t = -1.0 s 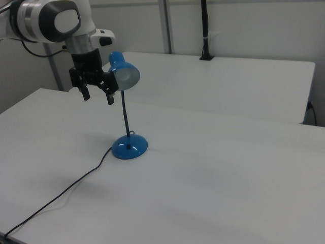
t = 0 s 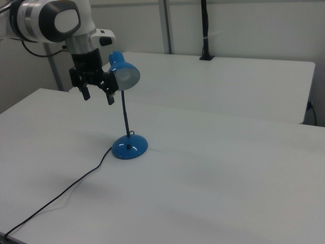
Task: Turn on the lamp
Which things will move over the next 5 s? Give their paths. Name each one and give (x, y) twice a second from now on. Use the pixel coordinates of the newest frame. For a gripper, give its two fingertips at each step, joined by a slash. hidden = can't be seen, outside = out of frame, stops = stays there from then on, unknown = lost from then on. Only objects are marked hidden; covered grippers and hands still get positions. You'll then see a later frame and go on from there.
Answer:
gripper: (111, 103)/(89, 99) (114, 103)/(90, 101) (120, 120)/(98, 119) (121, 129)/(119, 128) (129, 137)/(129, 137) (131, 142)/(131, 142) (129, 146)/(129, 146) stops

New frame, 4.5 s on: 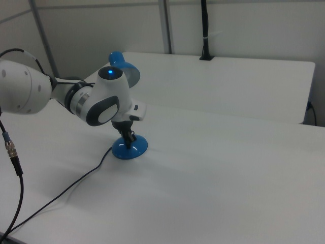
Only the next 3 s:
gripper: (129, 144)/(129, 144) (129, 144)/(129, 144) (125, 146)/(125, 146) (103, 145)/(103, 145) (98, 109)/(84, 103) (114, 95)/(93, 89) (119, 97)/(98, 91)

